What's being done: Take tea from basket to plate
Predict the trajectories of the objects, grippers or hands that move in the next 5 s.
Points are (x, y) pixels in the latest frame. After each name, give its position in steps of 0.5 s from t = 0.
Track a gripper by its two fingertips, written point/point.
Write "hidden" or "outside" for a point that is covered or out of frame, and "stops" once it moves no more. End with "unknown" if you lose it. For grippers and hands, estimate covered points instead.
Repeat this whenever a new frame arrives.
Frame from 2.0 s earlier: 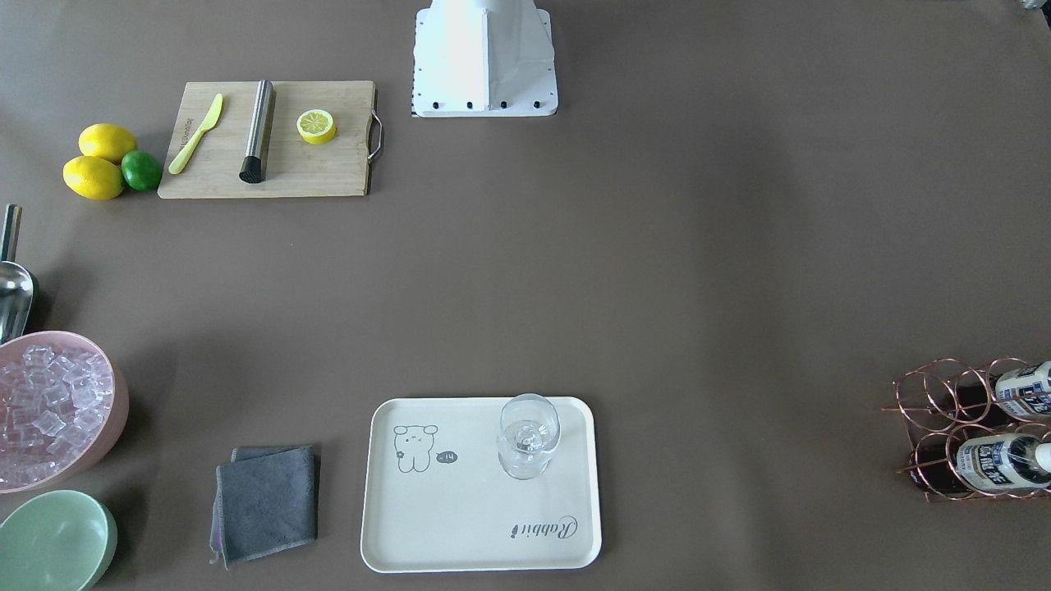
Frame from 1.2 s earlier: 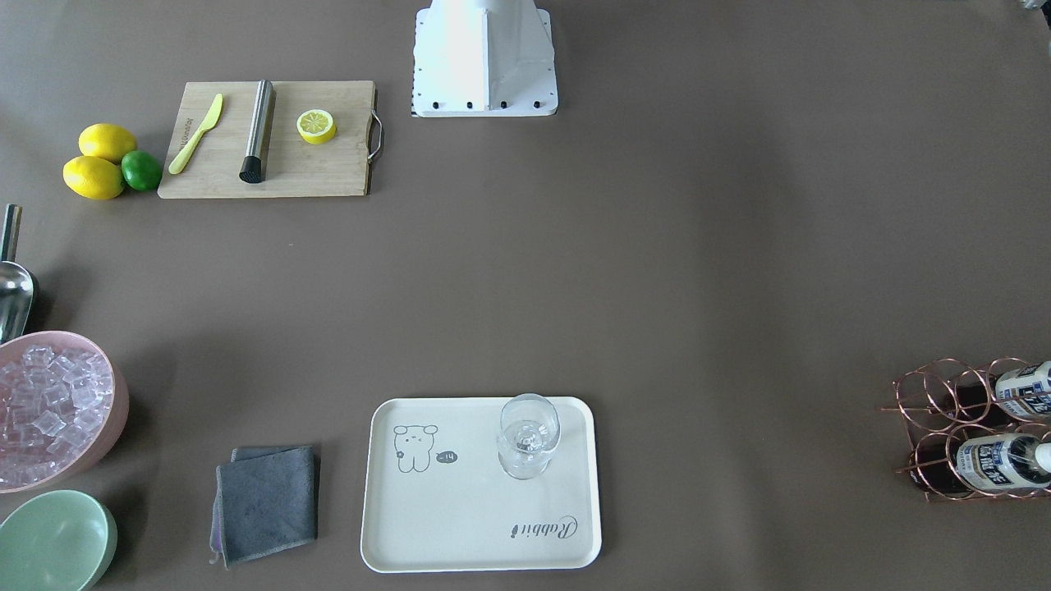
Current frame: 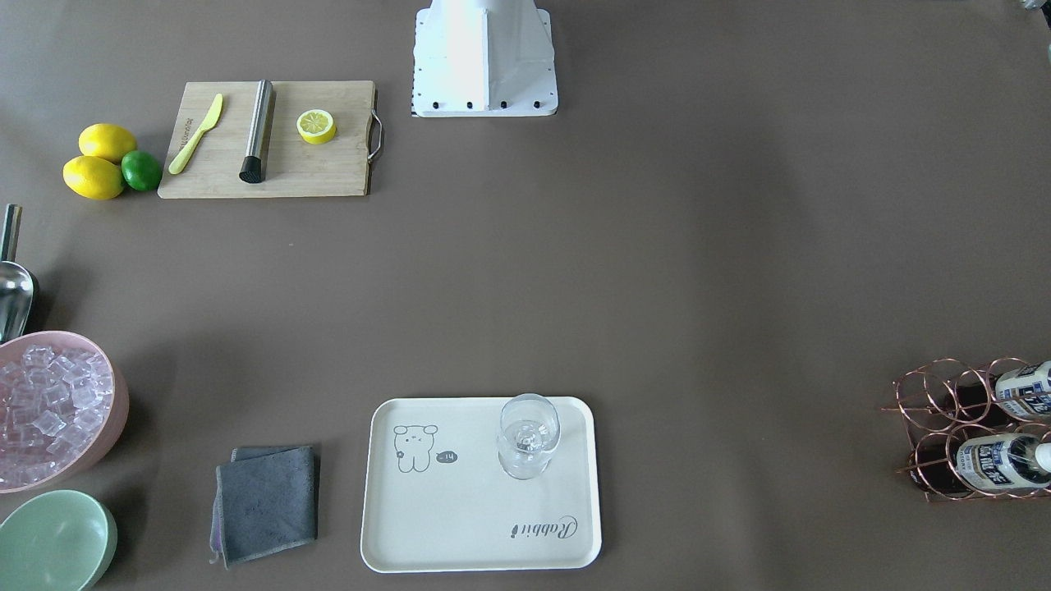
copper wire basket: (992, 430) (992, 430) (992, 430) (992, 430) (992, 430) (992, 430) (992, 430) (992, 430) (988, 421) (915, 358) (815, 272)
tea bottle with white cap: (985, 463) (985, 463) (985, 463) (985, 463) (985, 463) (985, 463) (985, 463) (985, 463) (984, 454) (900, 391) (784, 306)
tea bottle with white cap: (1018, 392) (1018, 392) (1018, 392) (1018, 392) (1018, 392) (1018, 392) (1018, 392) (1018, 392) (1016, 386) (938, 323) (830, 238)
robot's left gripper: outside outside outside outside outside outside outside outside outside outside (998, 160)/(1007, 179)
robot's right gripper: outside outside (80, 222)/(24, 268) (161, 203)/(113, 260) (233, 196)/(189, 262) (265, 202)/(227, 275) (292, 210)/(262, 281) (325, 214)/(288, 284) (370, 181)/(341, 254) (391, 142)/(376, 212) (369, 137)/(357, 206)

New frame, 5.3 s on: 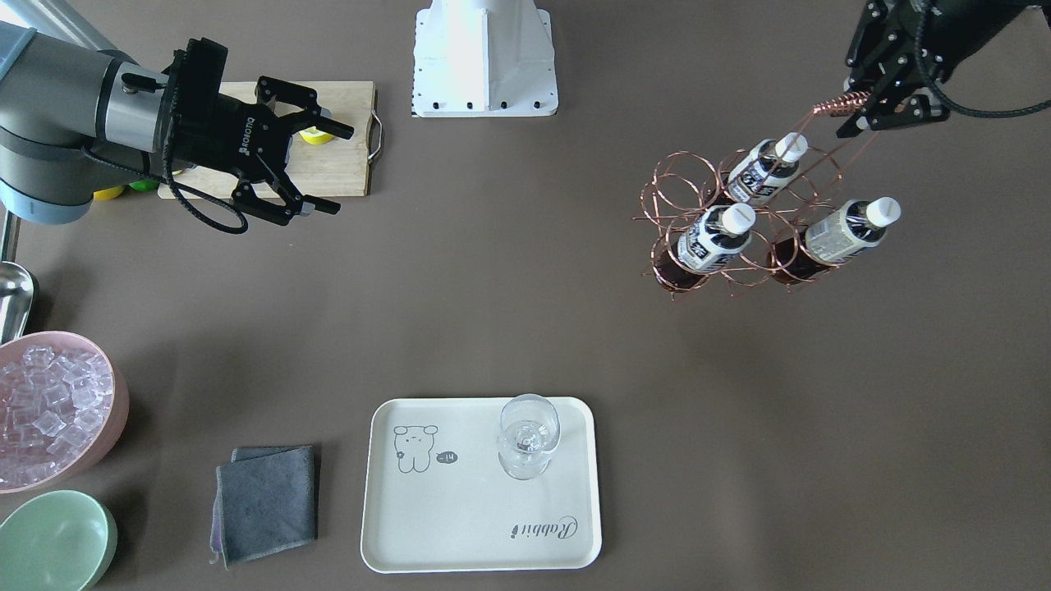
copper wire basket: (746, 213) (666, 193) (587, 173) (512, 155) (506, 168) (500, 182) (494, 194) stops
tea bottle with white cap: (703, 248) (618, 223) (533, 199) (453, 176) (447, 190) (441, 204) (435, 216) (435, 210) stops
tea bottle with white cap: (755, 179) (673, 159) (591, 140) (514, 122) (506, 137) (499, 151) (493, 164) (495, 160) stops
tea bottle with white cap: (833, 240) (748, 218) (663, 196) (582, 176) (574, 185) (565, 194) (557, 202) stops
robot's left gripper: (839, 118)/(845, 135) (655, 59)/(658, 76) (558, 24)/(560, 40) (522, 31)/(523, 47) (498, 78)/(499, 93) (486, 90)/(487, 105) (484, 91)/(484, 105) (492, 94)/(493, 107) stops
robot's right gripper: (353, 137)/(340, 206) (328, 134)/(314, 203) (318, 135)/(302, 204) (311, 134)/(295, 203) (310, 133)/(293, 202) (309, 136)/(293, 205) (318, 127)/(304, 196) (331, 121)/(319, 189) (349, 119)/(338, 187) (382, 115)/(373, 180) (406, 109)/(399, 172)

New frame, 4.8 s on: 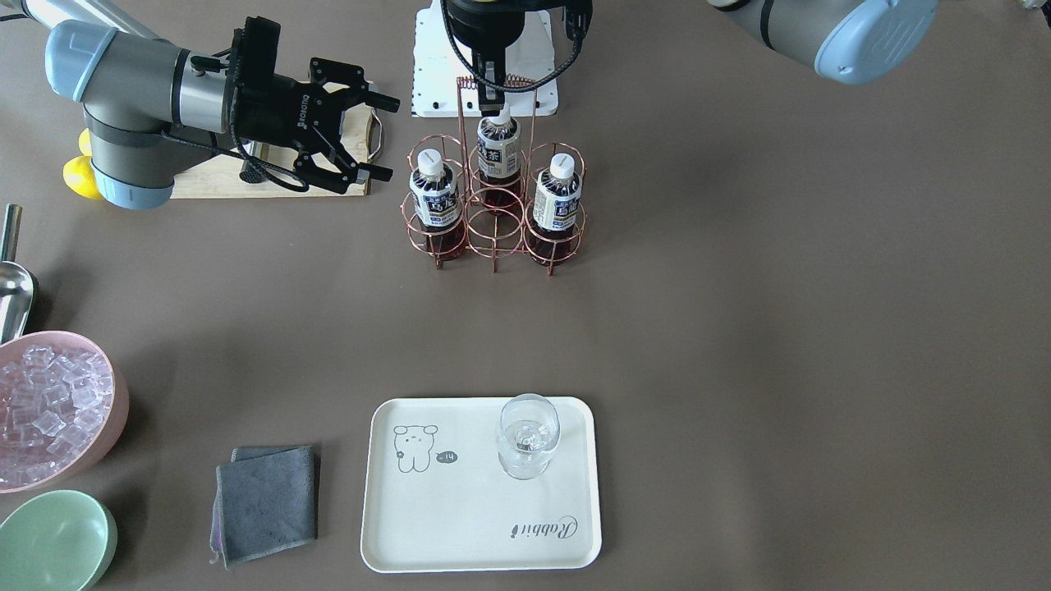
tea bottle with white cap: (435, 204) (435, 204) (435, 204) (435, 204) (435, 204) (435, 204) (432, 207) (427, 194) (420, 181) (403, 204) (386, 227)
robot's right gripper: (400, 109)/(392, 173) (421, 111)/(414, 170) (439, 112)/(432, 167) (443, 127)/(437, 175) (445, 142)/(441, 171) (443, 148)/(439, 171) (441, 154)/(438, 172) (433, 146)/(430, 164) (435, 107)/(433, 126) (421, 91)/(418, 112) (388, 129)/(382, 151)

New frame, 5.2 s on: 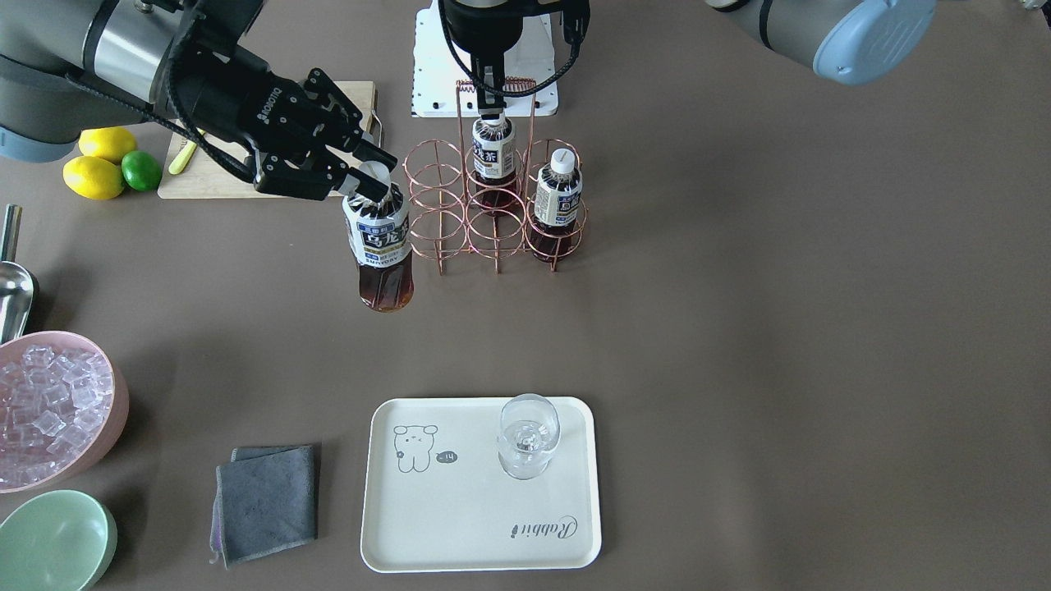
copper wire basket: (494, 194) (504, 179) (531, 171) (676, 212) (846, 238) (959, 286) (986, 348) (997, 385) (1008, 423) (986, 421) (984, 421)
tea bottle with white cap: (379, 236) (380, 328) (383, 411) (399, 445) (419, 443) (432, 435) (435, 433) stops
tea bottle with white cap: (494, 158) (510, 144) (542, 135) (683, 166) (860, 190) (980, 240) (1007, 306) (1013, 340) (1018, 375) (1006, 376) (1006, 378)
tea bottle with white cap: (555, 204) (569, 201) (602, 203) (760, 237) (929, 269) (1034, 328) (1049, 395) (1049, 425) (1049, 454) stops
robot's left gripper: (492, 105)/(493, 119) (510, 97)/(509, 111) (581, 63)/(582, 79) (758, 85)/(759, 103) (992, 131)/(995, 150) outside outside outside outside outside outside
robot's right gripper: (393, 171)/(385, 194) (404, 283)/(394, 309) (396, 368)/(382, 395) (399, 417)/(381, 445) (424, 412)/(406, 438) (436, 403)/(420, 428) (441, 399)/(425, 424) (455, 371)/(417, 429) (451, 340)/(407, 414) (329, 288)/(287, 371) (170, 234)/(137, 314)

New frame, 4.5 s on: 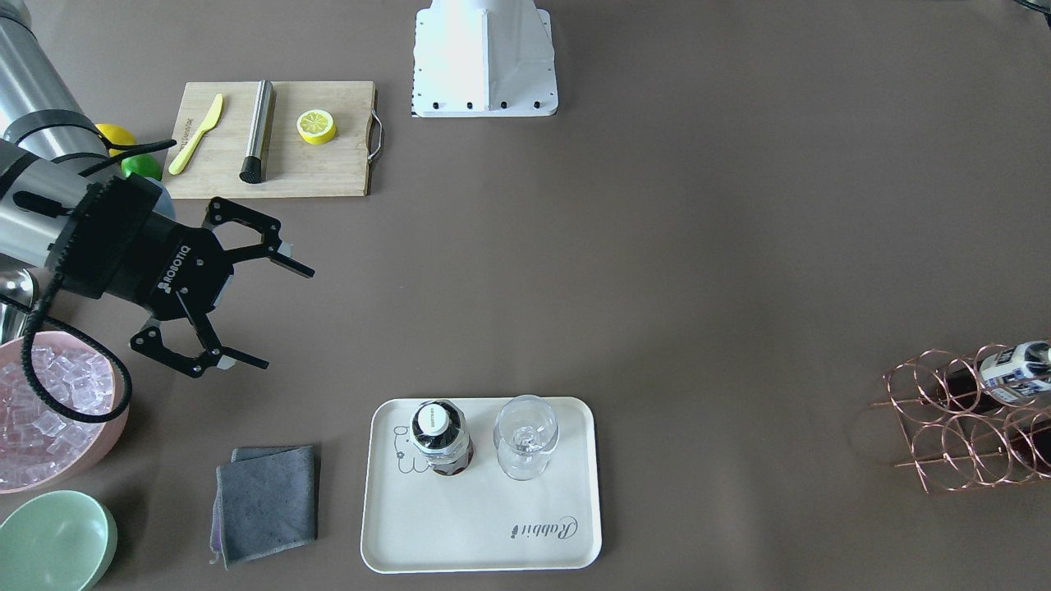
robot's right gripper: (315, 282)/(274, 365) (161, 234)/(128, 313) (88, 246)/(55, 308) (22, 246)/outside outside outside outside outside outside outside outside

